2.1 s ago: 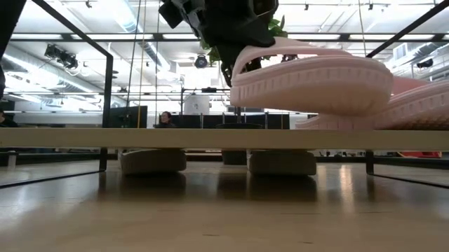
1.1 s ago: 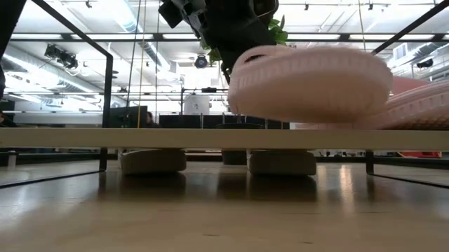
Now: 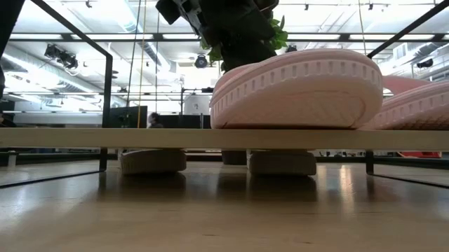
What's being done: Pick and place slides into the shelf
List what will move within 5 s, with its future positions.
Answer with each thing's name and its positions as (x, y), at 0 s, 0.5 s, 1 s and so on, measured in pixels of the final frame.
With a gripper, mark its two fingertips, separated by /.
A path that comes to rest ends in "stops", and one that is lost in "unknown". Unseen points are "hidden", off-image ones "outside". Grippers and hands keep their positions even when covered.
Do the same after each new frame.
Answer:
pink slide sandal: (297, 91) (297, 91) (305, 92) (312, 93) (318, 94) (317, 95) stops
robot's left gripper: (273, 63)/(268, 37) (273, 85)/(270, 55) (274, 88)/(272, 68) (276, 76)/(276, 73) (284, 73)/(284, 72) (282, 79)/(282, 77) (281, 86)/(282, 72) (269, 88)/(271, 67) (215, 72)/(214, 56) (184, 94)/(182, 84) (181, 82)/(180, 73)

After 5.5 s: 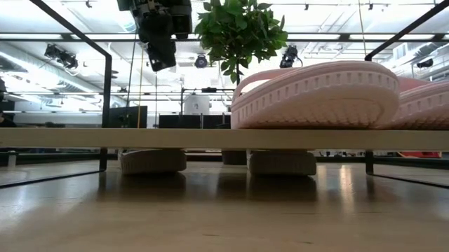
robot's left gripper: (172, 64)/(170, 56) (150, 84)/(150, 76) (150, 79)/(149, 71) (152, 96)/(153, 90) (150, 131)/(153, 121) (151, 134)/(154, 121) stops
robot's right gripper: outside outside (326, 4)/(329, 22) (319, 17)/(322, 33) (319, 15)/(321, 32) (321, 51)/(324, 66) (320, 79)/(324, 94) (319, 102)/(321, 116) (312, 126)/(317, 139) (285, 130)/(291, 143) (284, 144)/(290, 156)

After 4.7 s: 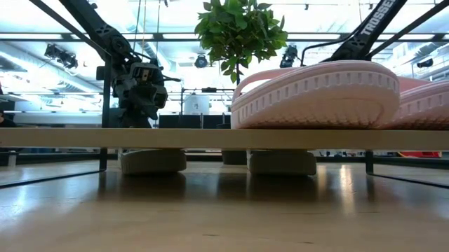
light grey slide sandal: (282, 154) (282, 154) (282, 154) (282, 154) (282, 154) (282, 153) (284, 151) (288, 145) (299, 124) (309, 105) hidden
robot's right gripper: (284, 136)/(290, 148) (282, 147)/(289, 160) (276, 150)/(285, 164) (268, 154)/(275, 170) (271, 162)/(275, 169) (277, 167)/(278, 169) (285, 163)/(286, 164) (306, 140)/(307, 141) (324, 94)/(325, 95) (329, 35)/(330, 36) outside

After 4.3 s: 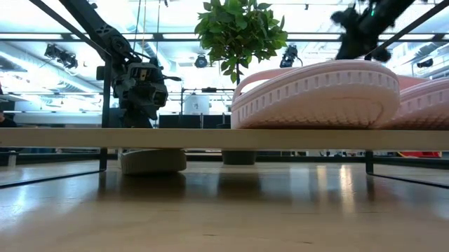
light grey slide sandal: (309, 105) hidden hidden hidden hidden (169, 80) (171, 89) (177, 94) (181, 98) (179, 100) (178, 102)
robot's left gripper: (152, 131)/(156, 119) (154, 126)/(156, 112) (158, 110)/(157, 95) (169, 49)/(165, 36) (161, 40)/(156, 26) stops
robot's right gripper: (332, 67)/(333, 68) outside/(335, 1) outside outside (200, 7)/(201, 9) (191, 59)/(192, 62) (194, 82)/(195, 84) (202, 92)/(203, 94) (204, 97)/(204, 99) (206, 103)/(206, 104) (206, 108)/(207, 110)

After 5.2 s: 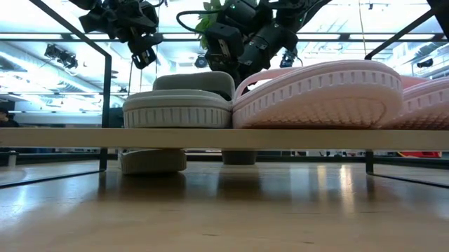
robot's left gripper: (160, 43)/(155, 29) (160, 43)/(155, 29) (160, 42)/(155, 29) (160, 43)/(155, 30) (160, 43)/(155, 30) (155, 49)/(151, 37) (155, 60)/(150, 49) (145, 96)/(142, 87) (148, 138)/(149, 126) (149, 154)/(151, 142) (149, 155)/(151, 143)
robot's right gripper: (203, 106)/(204, 107) (202, 105)/(203, 107) (209, 116)/(209, 118) (208, 117)/(211, 120) (209, 116)/(215, 124) (217, 93)/(222, 102) (258, 57)/(261, 69) (303, 27)/(306, 37) (306, 25)/(310, 35) stops

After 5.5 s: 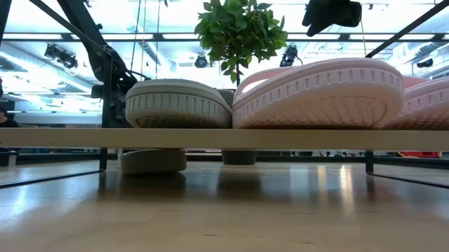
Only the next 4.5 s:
light grey slide sandal: (153, 154) (153, 154) (151, 152) (161, 146) (164, 128) (158, 102) (152, 77) (135, 60) (127, 63) (121, 71)
robot's left gripper: (149, 157)/(151, 147) (150, 162)/(150, 157) (147, 155)/(148, 154) (151, 138)/(152, 137) (155, 120)/(155, 118) (159, 87)/(159, 85) (159, 62)/(158, 60) (164, 59)/(163, 57) (163, 72)/(163, 70) (164, 81)/(164, 79)

